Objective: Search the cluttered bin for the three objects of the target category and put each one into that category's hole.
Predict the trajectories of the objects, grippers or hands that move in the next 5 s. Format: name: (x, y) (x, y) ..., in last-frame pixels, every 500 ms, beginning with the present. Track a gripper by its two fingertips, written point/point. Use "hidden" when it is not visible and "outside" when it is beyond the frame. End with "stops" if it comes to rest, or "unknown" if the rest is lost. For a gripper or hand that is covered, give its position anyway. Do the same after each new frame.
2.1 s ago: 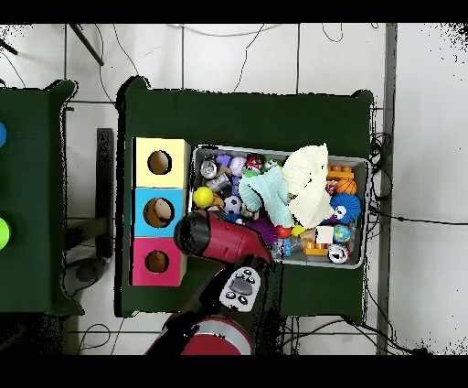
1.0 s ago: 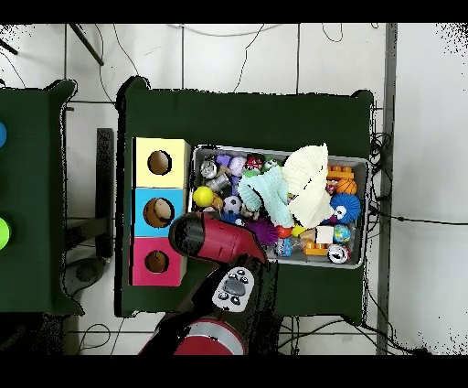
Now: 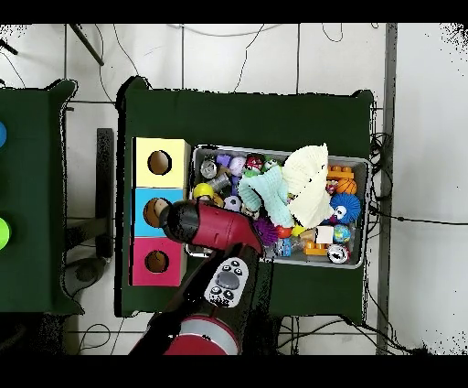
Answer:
tan plush toy: (212, 204) (212, 204) (212, 204) (213, 204) (213, 204) (213, 206) (211, 208) (210, 210) (209, 207) (207, 204) (196, 206)
gripper: (217, 206)/(224, 219) (218, 204)/(223, 217) (217, 205)/(221, 219) (218, 204)/(221, 217) (220, 204)/(221, 208) (220, 206)/(220, 207) (214, 214)/(214, 215) (214, 218)/(215, 219) (218, 215)/(218, 216) (216, 211)/(217, 212) (200, 211)/(201, 212)

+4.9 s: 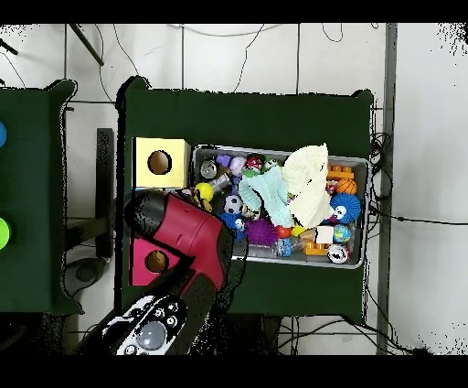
tan plush toy: (199, 205) (184, 210) (179, 220) (176, 235) (166, 243) (163, 246) (162, 248) (159, 250) (154, 254) (150, 258) (153, 270)
gripper: (205, 210)/(205, 211) (187, 213)/(187, 214) (182, 220)/(183, 221) (180, 238)/(180, 239) (168, 245)/(168, 246) (166, 246)/(167, 247) (166, 249)/(166, 250) (162, 250)/(163, 251) (155, 252)/(155, 254) (151, 259)/(151, 260) (156, 270)/(156, 272)

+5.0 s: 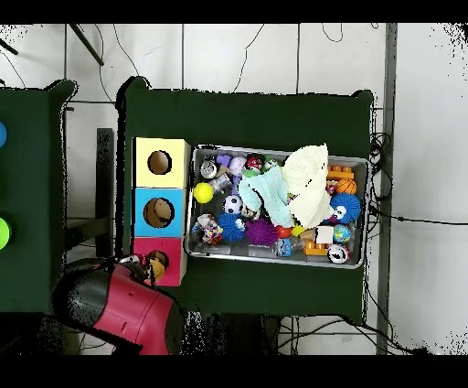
tan plush toy: (153, 270) (154, 274) (152, 274) (151, 274) (152, 272) (154, 262) (151, 259) (153, 258) (156, 257) (158, 259) (161, 260)
gripper: (155, 270)/(156, 271) (156, 274)/(156, 275) (155, 274)/(155, 275) (154, 274)/(154, 275) (155, 272)/(155, 274) (155, 263)/(156, 264) (152, 260)/(153, 261) (153, 258)/(153, 259) (158, 257)/(159, 259) (160, 252)/(165, 267) (165, 252)/(170, 267)

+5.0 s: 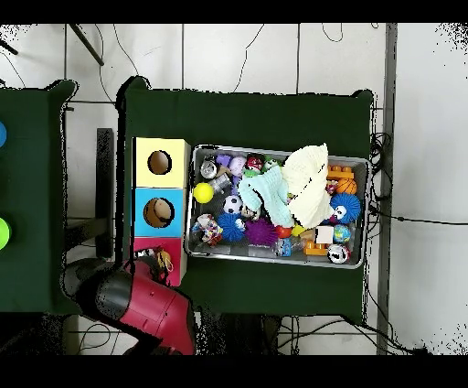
gripper: (165, 252)/(170, 267) (166, 256)/(168, 264) (163, 262)/(164, 264) (162, 260)/(165, 267) (158, 258)/(163, 272) (159, 259)/(164, 273) (169, 262)/(174, 277) (188, 237)/(193, 254) (238, 205)/(241, 222) (270, 193)/(274, 210) (288, 187)/(294, 203)

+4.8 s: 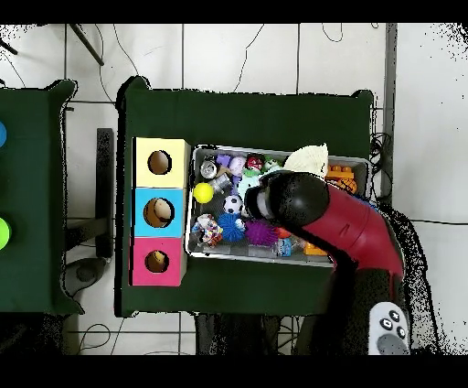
cream cloth: (308, 185) (308, 185) (308, 185) (305, 183) (301, 180) (294, 175) (276, 165) (263, 158) (261, 153) (280, 151) (282, 144)
light blue cloth: (267, 194) (267, 194) (267, 194) (267, 194) (266, 194) (262, 193) (254, 189) stops
polka-dot fabric piece: hidden hidden hidden hidden hidden hidden hidden hidden hidden (259, 152) (246, 120)
gripper: (281, 189)/(286, 205) (304, 186)/(310, 201) (314, 196)/(321, 210) (303, 190)/(310, 202) (302, 193)/(302, 194) (298, 188)/(298, 189) (279, 181)/(279, 181) (258, 178)/(258, 178) (258, 176)/(271, 189) (268, 177)/(280, 191) (296, 185)/(306, 199)

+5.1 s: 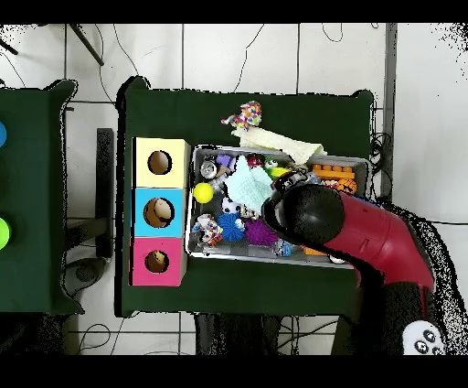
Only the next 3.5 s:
gripper: (296, 185)/(306, 199) (303, 186)/(313, 200) (300, 183)/(309, 197) (294, 178)/(304, 191) (276, 171)/(287, 184) (254, 168)/(266, 181) (233, 174)/(245, 186) (223, 153)/(238, 160)

